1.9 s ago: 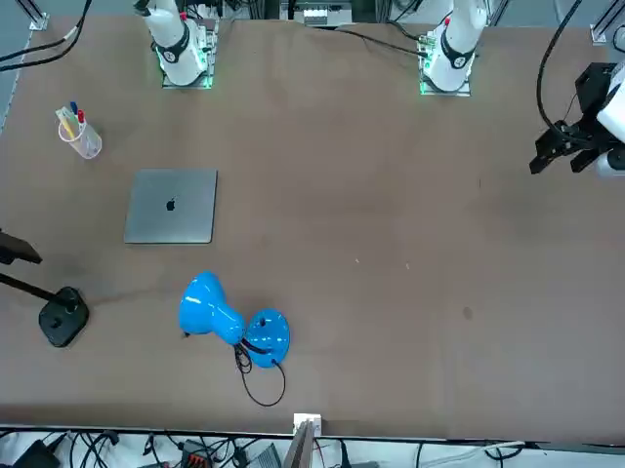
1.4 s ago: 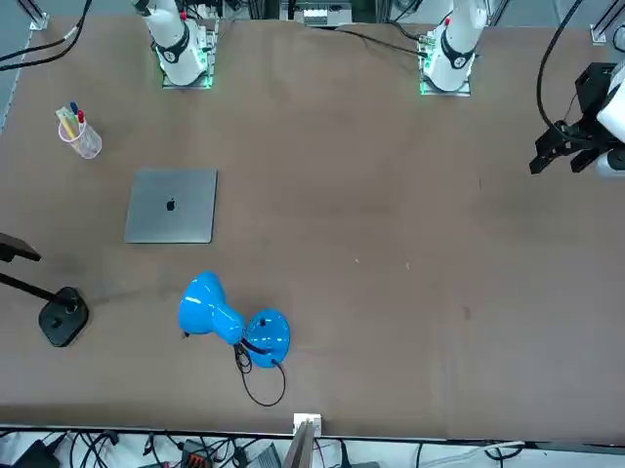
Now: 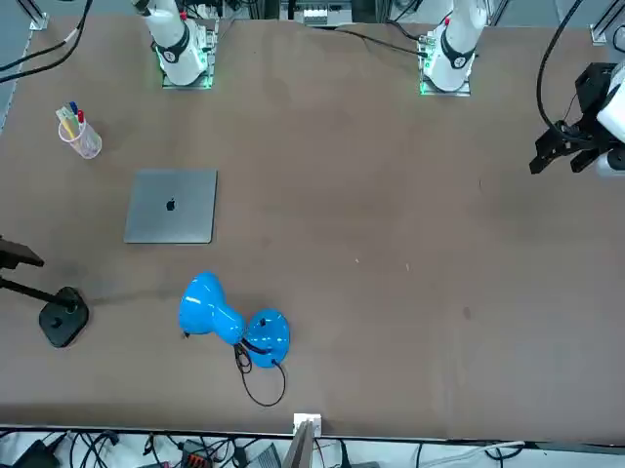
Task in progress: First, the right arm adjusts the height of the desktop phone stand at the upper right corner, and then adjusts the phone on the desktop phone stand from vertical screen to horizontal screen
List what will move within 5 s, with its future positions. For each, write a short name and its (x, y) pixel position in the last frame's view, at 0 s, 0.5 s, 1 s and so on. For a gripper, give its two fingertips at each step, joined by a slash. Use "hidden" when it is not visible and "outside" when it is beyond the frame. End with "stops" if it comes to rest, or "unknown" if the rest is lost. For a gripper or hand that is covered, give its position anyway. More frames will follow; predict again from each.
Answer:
black phone: (14, 252) (20, 254) (26, 257) (32, 259) (35, 261) (36, 261) (37, 261) (37, 261) (37, 260) (37, 260) hidden
left gripper: outside (5, 293)/(4, 271) (12, 296)/(10, 276) (19, 298)/(17, 279) (24, 300)/(22, 282) (24, 301)/(22, 282) (21, 300)/(15, 277) (17, 298)/(8, 272) (14, 297)/(3, 268) (25, 283)/(10, 263) (41, 279)/(32, 250)

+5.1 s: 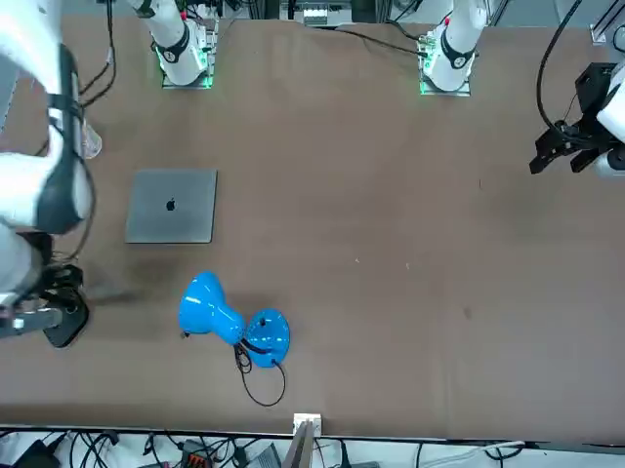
left gripper: (47, 278)/(39, 246) (45, 280)/(50, 250) (33, 280)/(45, 254) (32, 279)/(44, 254) (31, 278)/(43, 254) (30, 276)/(42, 254) (30, 270)/(38, 256) (30, 270)/(38, 257) (31, 270)/(39, 257) (31, 269)/(41, 257) (33, 271)/(44, 260)

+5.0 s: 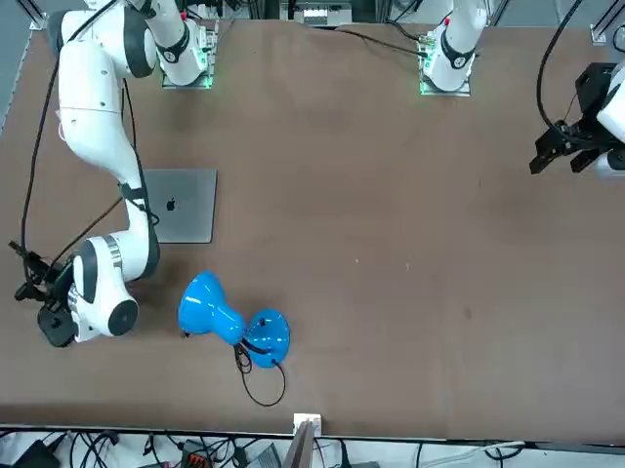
left gripper: (33, 271)/(44, 260) (35, 271)/(47, 261) (36, 272)/(48, 262) (36, 272)/(49, 263) (36, 272)/(50, 264) (37, 271)/(51, 265) (37, 271)/(51, 265) (37, 271)/(52, 265) (38, 271)/(54, 265) (36, 272)/(59, 264) (34, 273)/(63, 263)

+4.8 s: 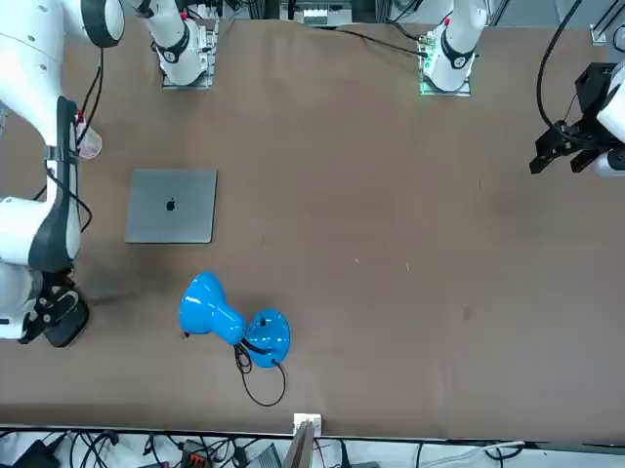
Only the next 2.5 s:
left gripper: (35, 273)/(61, 263) (33, 274)/(65, 263) (31, 275)/(69, 263) (27, 275)/(69, 264) (20, 275)/(63, 265) (14, 263)/(59, 253)

